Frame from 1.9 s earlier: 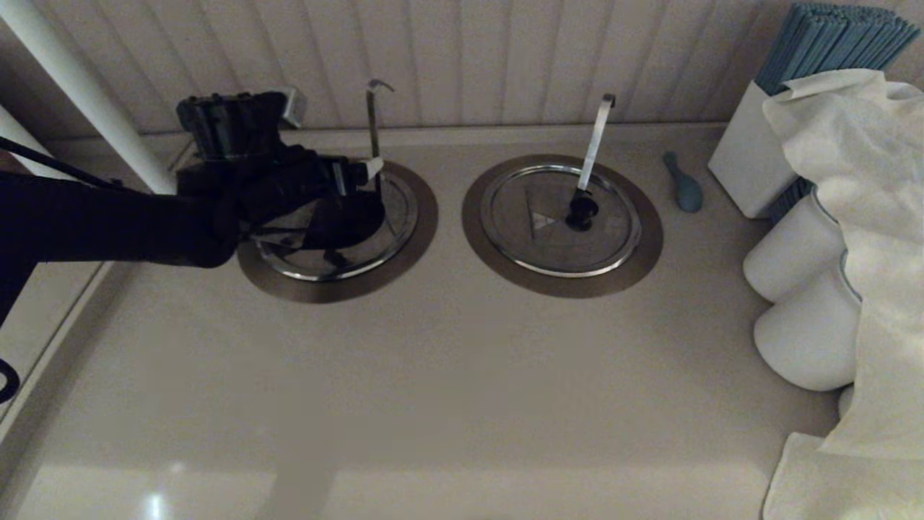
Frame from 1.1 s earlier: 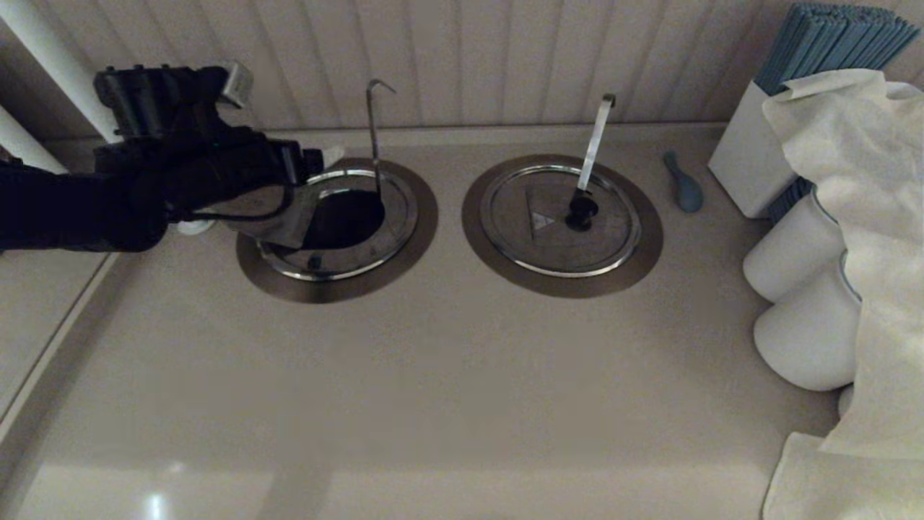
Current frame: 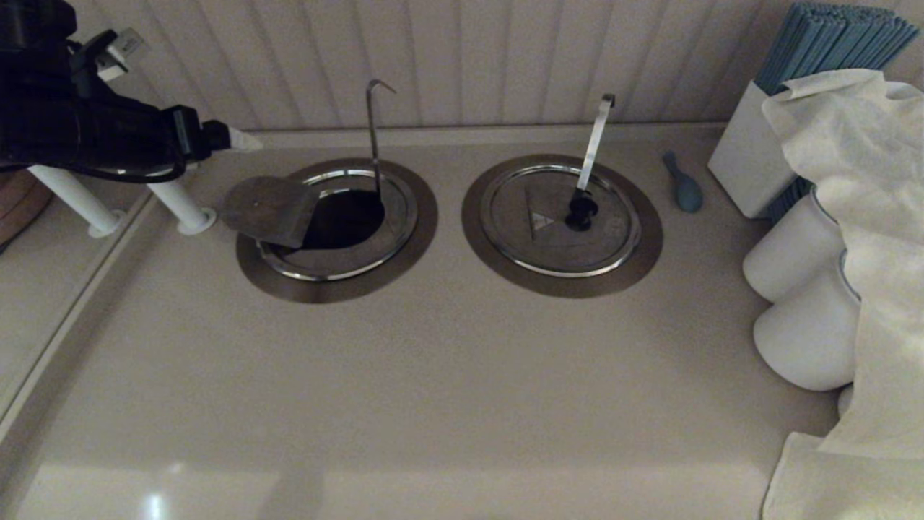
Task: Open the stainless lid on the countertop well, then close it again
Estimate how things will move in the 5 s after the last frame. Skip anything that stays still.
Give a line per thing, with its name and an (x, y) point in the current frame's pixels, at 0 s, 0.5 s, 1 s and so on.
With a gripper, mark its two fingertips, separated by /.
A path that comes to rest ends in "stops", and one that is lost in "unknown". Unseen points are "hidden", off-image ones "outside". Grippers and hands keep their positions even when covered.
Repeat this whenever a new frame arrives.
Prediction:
robot's left gripper: (199, 160)/(262, 146) (198, 195)/(262, 188) (200, 215)/(263, 209) (211, 223)/(271, 217) (216, 223)/(275, 215) (226, 209)/(284, 196) (234, 203)/(290, 187) (244, 198)/(300, 180) (240, 186)/(297, 166) (235, 179)/(293, 158) (236, 178)/(294, 157)

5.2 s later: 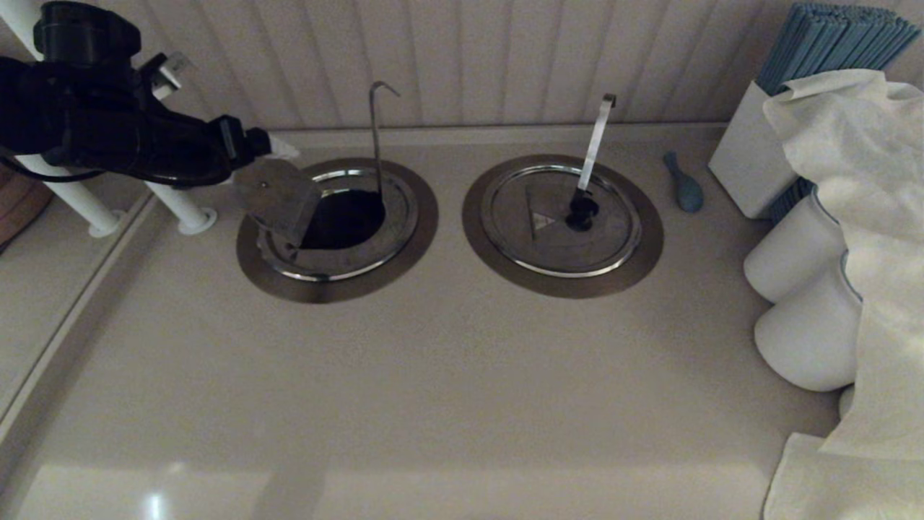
hinged stainless lid with black knob: (277, 199) (283, 195) (295, 193) (308, 192) (341, 215) stops
robot's left gripper: (242, 176)/(300, 155) (248, 169)/(307, 146) (271, 171)/(331, 149) (296, 180)/(356, 160) (308, 184)/(368, 165) (307, 182)/(367, 165) (258, 180)/(322, 169) (180, 170)/(257, 161) (4, 231)/(114, 239) outside outside

